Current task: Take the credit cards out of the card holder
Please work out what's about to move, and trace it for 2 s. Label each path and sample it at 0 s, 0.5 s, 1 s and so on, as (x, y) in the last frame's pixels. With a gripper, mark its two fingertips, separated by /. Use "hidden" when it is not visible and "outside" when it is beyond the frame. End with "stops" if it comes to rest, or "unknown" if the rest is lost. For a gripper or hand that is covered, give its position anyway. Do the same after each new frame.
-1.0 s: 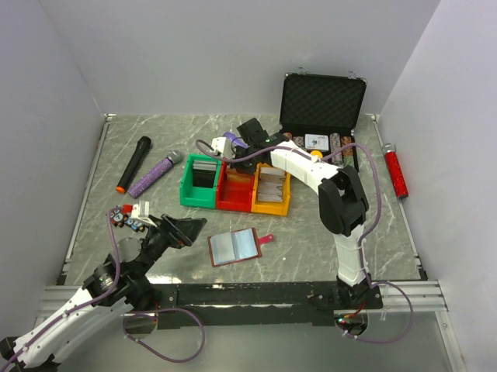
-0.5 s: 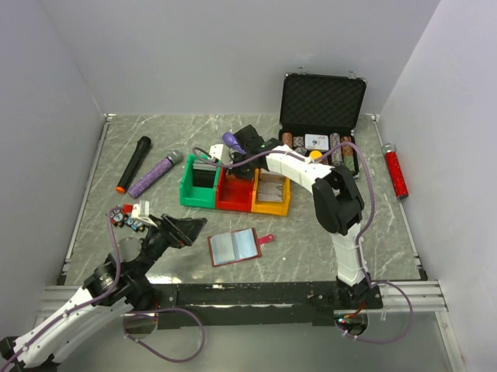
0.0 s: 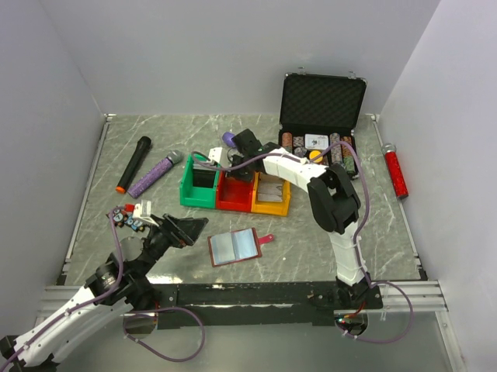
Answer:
robot's right gripper: (238, 179)/(238, 179) (240, 182)/(242, 175) (241, 177)/(243, 170) (242, 162)/(245, 155) (242, 158)/(246, 149)

